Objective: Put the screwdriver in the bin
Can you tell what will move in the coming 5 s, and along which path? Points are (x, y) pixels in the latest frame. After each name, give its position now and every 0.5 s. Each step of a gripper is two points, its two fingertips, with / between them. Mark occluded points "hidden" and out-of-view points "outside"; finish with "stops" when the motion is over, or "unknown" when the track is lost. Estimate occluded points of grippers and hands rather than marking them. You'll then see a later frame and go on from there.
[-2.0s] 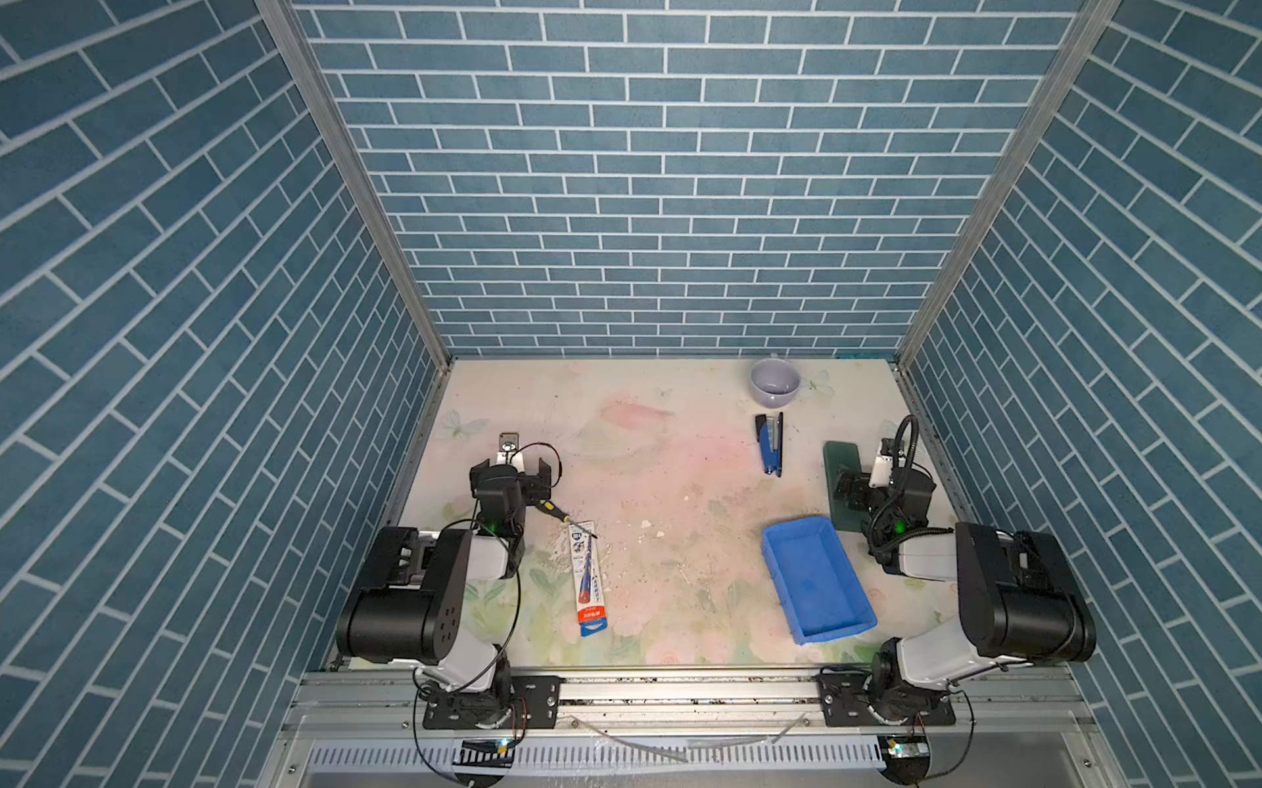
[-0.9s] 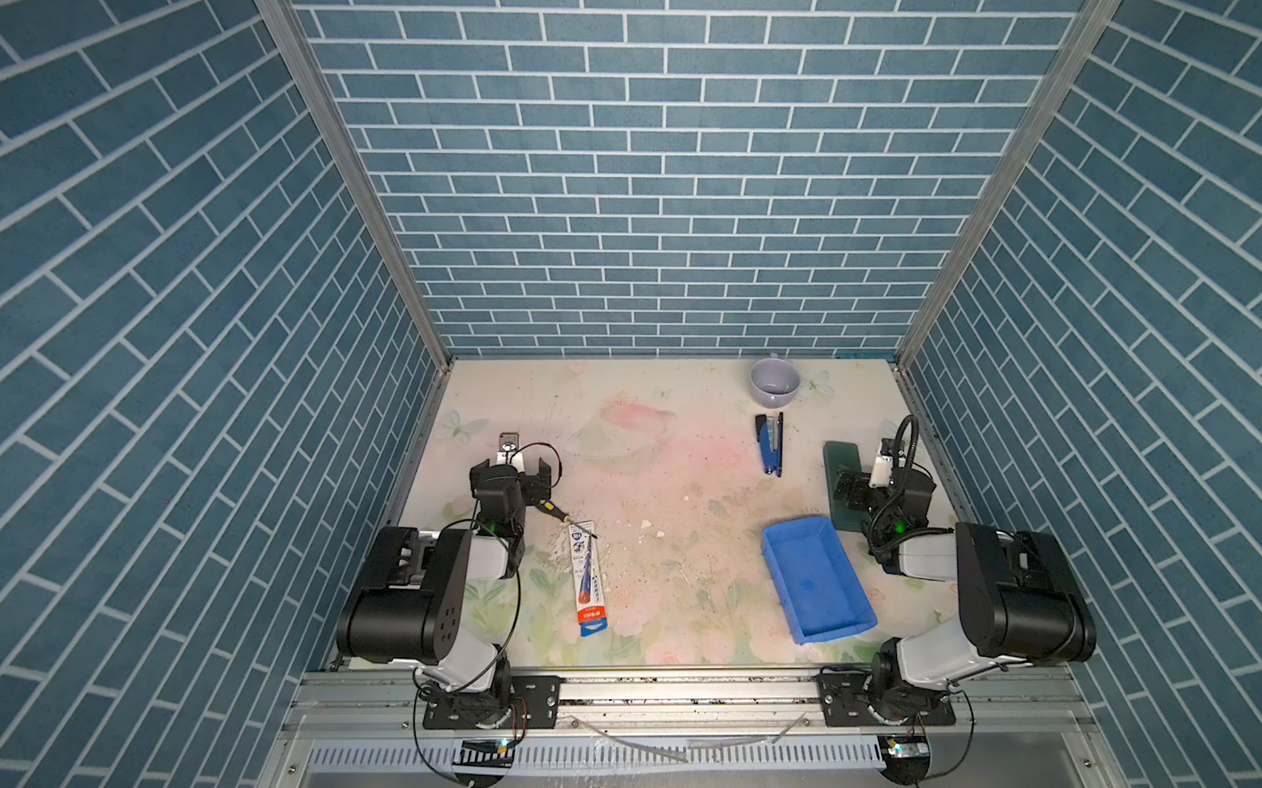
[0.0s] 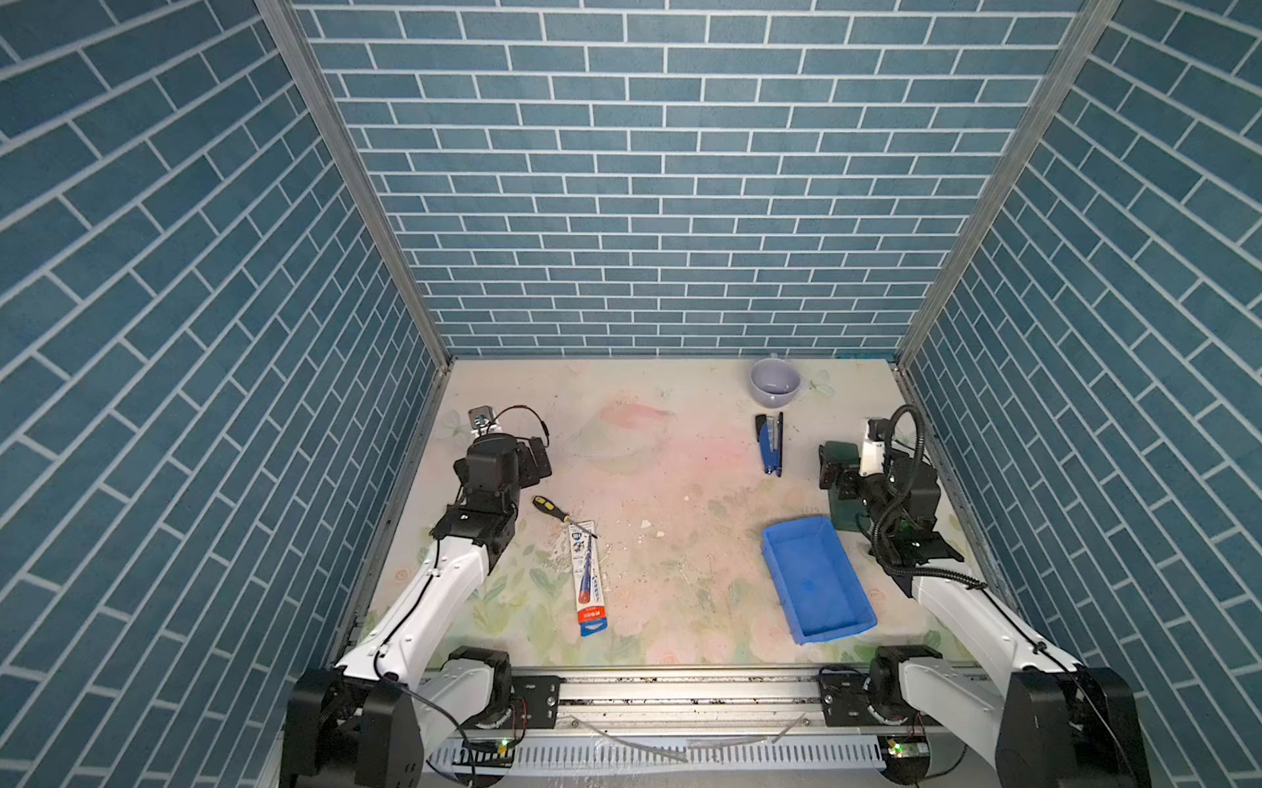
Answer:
black and yellow screwdriver: (560, 514) (560, 514) (560, 514) (560, 514) (560, 516) (558, 502) (608, 465) (675, 456) (688, 458) stops
left gripper: (469, 455)/(536, 439) (499, 500)/(554, 479) (517, 512)/(566, 473) (530, 520)/(566, 485) (544, 510)/(556, 500) (540, 496)/(552, 489) (592, 450)/(603, 440) (662, 430)/(667, 419) (681, 431)/(681, 418) stops
right gripper: (822, 447)/(889, 451) (747, 461)/(805, 467) (668, 506)/(722, 498) (665, 504)/(718, 496) (663, 506)/(716, 496) (661, 496)/(716, 489) (672, 457)/(708, 452) (675, 452)/(693, 440) (686, 456)/(696, 443) (695, 451)/(706, 442) (691, 448)/(702, 440)

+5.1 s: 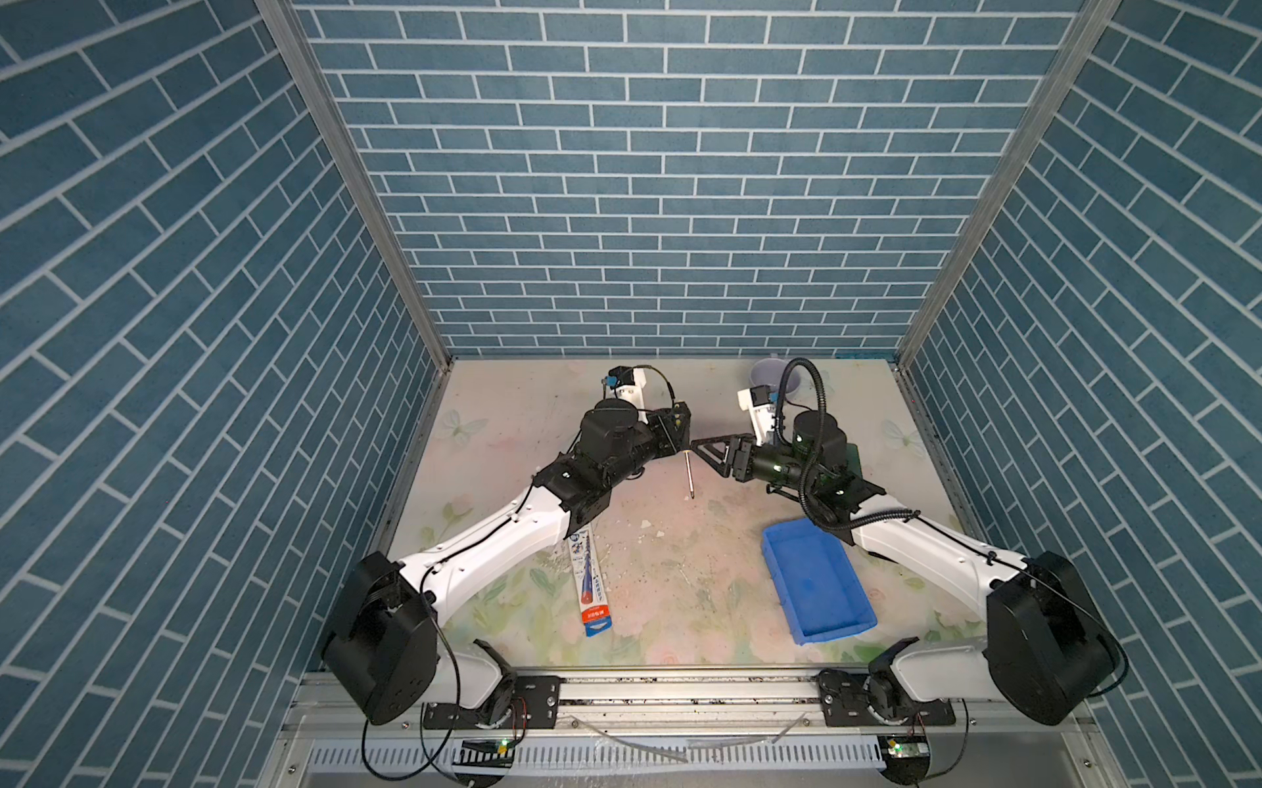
black and yellow screwdriver: (686, 451) (692, 449) (693, 452) (725, 459) (794, 503) (820, 555) (816, 575) stops
left gripper: (686, 424)/(684, 410) (690, 422)/(688, 408) (692, 427)/(695, 408) (685, 456)/(706, 420) (675, 512)/(721, 471) (694, 541)/(748, 513) (707, 552)/(761, 531) (701, 552)/(755, 528) (670, 535)/(722, 504) (580, 508)/(635, 490) (489, 482)/(548, 476)
right gripper: (690, 447)/(700, 439) (688, 445)/(696, 437) (689, 446)/(695, 440) (721, 457)/(728, 452) (789, 504)/(799, 502) (814, 548)/(826, 548) (809, 563)/(824, 563) (804, 550)/(834, 552) (805, 508)/(853, 510) (824, 488)/(878, 490) (844, 467)/(904, 469)

